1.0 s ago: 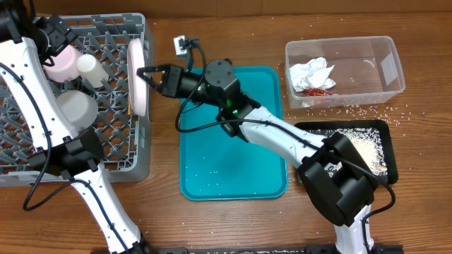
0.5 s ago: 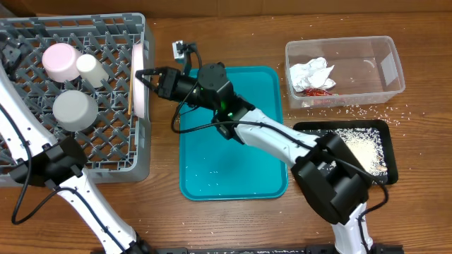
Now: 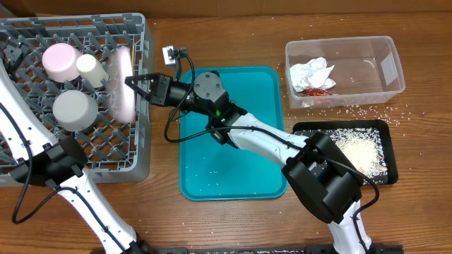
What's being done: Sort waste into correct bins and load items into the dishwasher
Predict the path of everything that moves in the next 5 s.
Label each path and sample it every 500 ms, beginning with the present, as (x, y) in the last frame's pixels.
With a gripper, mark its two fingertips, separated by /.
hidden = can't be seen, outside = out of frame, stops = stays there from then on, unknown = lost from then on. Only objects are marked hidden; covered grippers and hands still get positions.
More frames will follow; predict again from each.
robot's left gripper: outside/(17, 59) (6, 101)/(27, 69) (9, 103)/(30, 72) (21, 99)/(40, 67) (6, 74)/(29, 38) (20, 42)/(54, 10) (22, 40)/(57, 8) stops
robot's right gripper: (125, 80)/(125, 80) (122, 78)/(122, 78) (119, 83)/(126, 84) (125, 65)/(152, 67) (272, 7)/(302, 24) (325, 66)/(366, 82) (392, 147)/(441, 163) (400, 162)/(450, 175) (390, 184)/(443, 190) (353, 156)/(397, 151) (329, 141)/(368, 133)

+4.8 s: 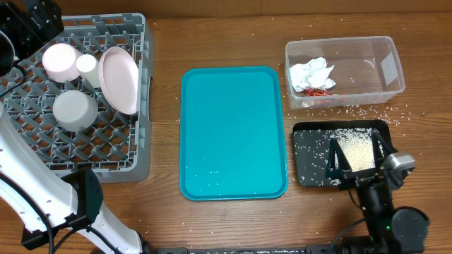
robot's left gripper: (23, 40)/(58, 9) (23, 40)/(58, 9) (23, 40)/(58, 9) (23, 40)/(58, 9) (25, 43)/(61, 12) (89, 75)/(132, 73) (108, 121)/(149, 124) (118, 142)/(157, 144) (120, 149)/(159, 150) stops
robot's right gripper: (334, 140)/(373, 133) (328, 140)/(366, 134) (328, 143)/(364, 142) stops

